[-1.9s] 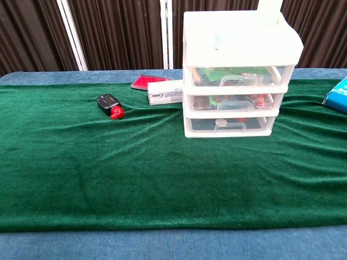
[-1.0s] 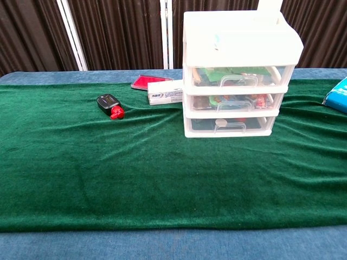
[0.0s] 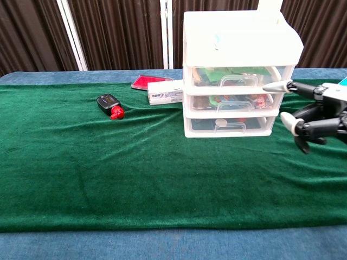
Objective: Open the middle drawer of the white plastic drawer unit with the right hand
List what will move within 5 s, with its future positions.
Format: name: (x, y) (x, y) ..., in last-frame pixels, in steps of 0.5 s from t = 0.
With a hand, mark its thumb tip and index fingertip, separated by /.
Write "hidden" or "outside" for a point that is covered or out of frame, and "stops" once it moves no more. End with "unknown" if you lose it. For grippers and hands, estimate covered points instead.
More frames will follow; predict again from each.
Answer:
black and white robot hand: (281, 114)/(263, 88) (255, 116)/(239, 93) (242, 105)/(232, 86) (239, 100)/(232, 82) (232, 99)/(221, 85) (232, 98)/(220, 86) (229, 98)/(217, 87) (233, 95)/(220, 83) (238, 95)/(225, 84) (236, 97)/(224, 86) (235, 96)/(221, 87)

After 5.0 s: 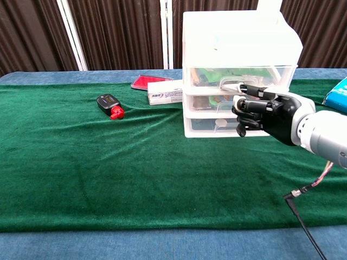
clear plastic drawer with green packets: (237, 77) (240, 81) (242, 84) (243, 84) (243, 84) (243, 84) (243, 84) (243, 84) (243, 84) (243, 84) (247, 89)
black and white robot hand: (235, 96)/(221, 87) (240, 102)/(223, 93) (247, 106)/(227, 95) (267, 96)/(246, 77) (288, 96)/(262, 71) (310, 107)/(280, 80) (309, 110)/(279, 80) (294, 102)/(266, 73) (283, 93)/(258, 68) (271, 93)/(249, 76) (273, 95)/(256, 91)

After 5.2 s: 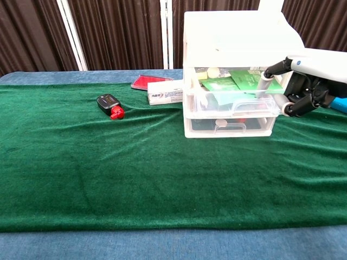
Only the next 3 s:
clear plastic drawer with green packets: (249, 90) (253, 93) (256, 95) stops
black and white robot hand: (274, 95)/(259, 96) (287, 100)/(268, 103) (294, 99)/(274, 103) (297, 95)/(275, 93) (304, 81)/(277, 62) outside outside

